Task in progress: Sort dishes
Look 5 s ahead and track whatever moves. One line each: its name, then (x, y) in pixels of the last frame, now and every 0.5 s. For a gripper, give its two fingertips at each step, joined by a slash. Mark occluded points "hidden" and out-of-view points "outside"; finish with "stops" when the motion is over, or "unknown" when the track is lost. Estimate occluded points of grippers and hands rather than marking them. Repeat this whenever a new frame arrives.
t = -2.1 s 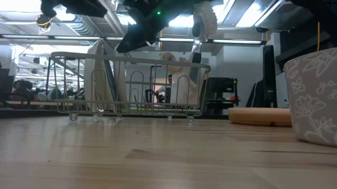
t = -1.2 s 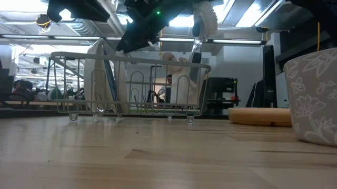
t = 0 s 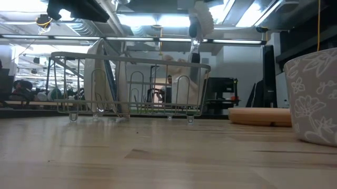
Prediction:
robot's right gripper: outside (227, 33)/(219, 35) (270, 72)/(258, 70) (326, 84)/(309, 84) (303, 97)/(284, 95) (300, 107)/(289, 106) (295, 108)/(285, 107) (296, 114)/(287, 113) (302, 118)/(292, 116) (302, 118)/(292, 116) (300, 116)/(298, 116)

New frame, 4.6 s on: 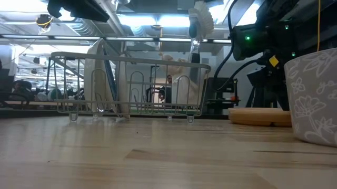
peach plate: (264, 114) (267, 114) (261, 102) (254, 79) (247, 48) (242, 28) hidden (153, 8) (141, 14) (128, 21) (133, 18)
robot's right gripper: (302, 118)/(292, 116) (300, 116)/(299, 116) (294, 98)/(294, 98) (280, 72)/(280, 72) (266, 36)/(266, 37) (233, 5)/(233, 5) outside outside (125, 16)/(125, 16) (125, 2)/(125, 2) outside

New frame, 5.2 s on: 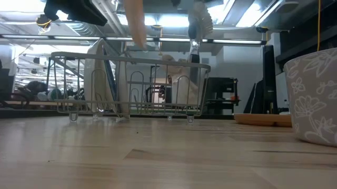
peach plate: (135, 16) (141, 47) (137, 51) (134, 56) (132, 58) stops
dish brush: (196, 48) (196, 48) (196, 49) (196, 51) (195, 52) (195, 53) stops
robot's left gripper: (106, 22)/(104, 24) (106, 22)/(104, 24) (106, 22)/(104, 24) (106, 22)/(104, 24) (106, 22)/(105, 24) (106, 22)/(104, 24) (110, 16)/(108, 18) (110, 16)/(108, 18) (110, 16)/(108, 18) (112, 9)/(111, 11) outside
robot's right gripper: outside (131, 38)/(131, 38) (131, 49)/(131, 49) (131, 44)/(131, 44) (128, 34)/(128, 34) (132, 41)/(132, 42) (130, 30)/(130, 30) (132, 35)/(132, 35) (137, 50)/(137, 50) (131, 33)/(131, 33) (136, 43)/(136, 43)

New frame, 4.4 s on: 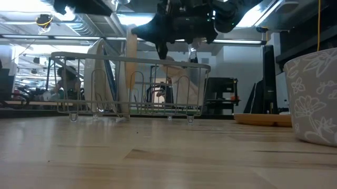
peach plate: (131, 57) (133, 58) (134, 60) (136, 62) (137, 65) (135, 66) (138, 77) (137, 83) (133, 89) stops
robot's left gripper: (110, 15)/(109, 17) outside (129, 13)/(128, 16) (129, 35)/(128, 37) (138, 40)/(137, 41) (130, 24)/(130, 25) (130, 22)/(130, 23) (130, 22)/(130, 23) (130, 22)/(130, 23) (130, 22)/(129, 23) (129, 25)/(129, 26)
robot's right gripper: (131, 35)/(131, 35) (135, 43)/(135, 43) (135, 42)/(135, 42) (135, 41)/(135, 42) (134, 36)/(134, 36) (137, 37)/(137, 37) (144, 52)/(144, 53) (141, 53)/(142, 57) (142, 46)/(142, 54) (145, 7)/(142, 15) (172, 1)/(170, 8)

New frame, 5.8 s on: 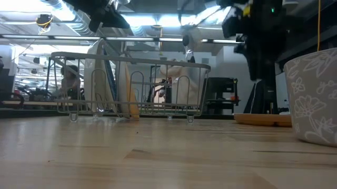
brown divided plate: (272, 120) (272, 120) (270, 112) (267, 117) (260, 80) (242, 43) (186, 6) (161, 9) (152, 23) (150, 38) (142, 62)
robot's right gripper: (260, 79)/(254, 81) (294, 118)/(288, 116) (294, 129)/(289, 126) (280, 121)/(279, 121) (266, 76)/(265, 77) (263, 17)/(263, 18) outside outside (157, 10)/(157, 10) (149, 23)/(149, 24) (140, 48)/(140, 49)

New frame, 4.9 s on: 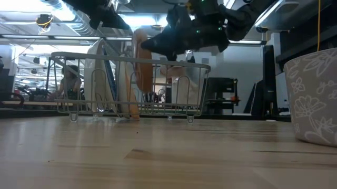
brown divided plate: (142, 61) (141, 63) (138, 60) (140, 69) (143, 78) (143, 80) (144, 82) (141, 77) (144, 85) stops
robot's left gripper: (128, 27)/(128, 28) (128, 28)/(128, 28) (128, 28)/(128, 28) (128, 28)/(128, 28) (127, 30)/(127, 31) (127, 30)/(127, 30) (127, 30)/(127, 30) (127, 29)/(127, 30) (127, 29)/(127, 30) (125, 16)/(125, 17) (77, 3)/(77, 2)
robot's right gripper: (141, 45)/(141, 46) (138, 50)/(138, 51) (136, 40)/(136, 40) (138, 51)/(138, 51) (140, 58)/(141, 61) (138, 55)/(141, 61) (138, 55)/(141, 63) (134, 44)/(137, 53) (138, 58)/(142, 67) stops

